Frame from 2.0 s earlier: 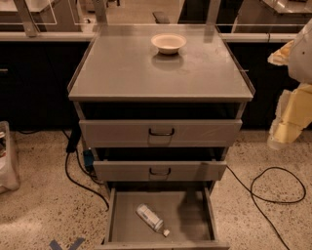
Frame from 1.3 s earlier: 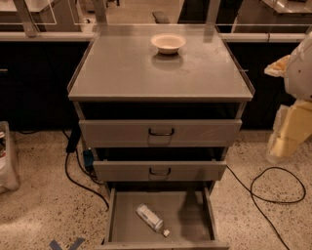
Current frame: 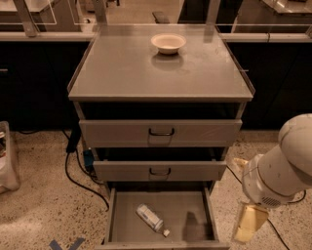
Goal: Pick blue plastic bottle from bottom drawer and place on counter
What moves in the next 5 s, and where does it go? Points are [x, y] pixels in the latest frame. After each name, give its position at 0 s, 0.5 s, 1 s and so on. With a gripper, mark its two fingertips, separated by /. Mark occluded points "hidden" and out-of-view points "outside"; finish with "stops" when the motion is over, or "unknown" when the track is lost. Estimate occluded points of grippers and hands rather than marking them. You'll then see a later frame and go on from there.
robot gripper with yellow fingers: [234, 161]/[241, 240] [231, 161]/[238, 240] [217, 161]/[223, 235] [202, 161]/[205, 228] [191, 163]/[193, 224] [186, 173]/[186, 232] [185, 176]/[184, 235] [178, 182]/[176, 239] [170, 187]/[167, 239] [167, 186]/[163, 235] [166, 185]/[160, 232]

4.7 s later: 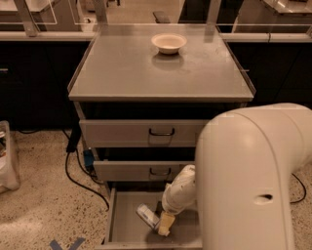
robot gripper with yellow fingers: [167, 186]/[162, 234] [165, 185]/[159, 232] [164, 184]/[155, 229] [163, 184]/[152, 227] [163, 187]/[148, 226] [161, 193]/[143, 228] [160, 198]/[142, 234] [162, 203]/[145, 241] [165, 209]/[151, 248] [167, 213]/[154, 248] [167, 210]/[154, 248]

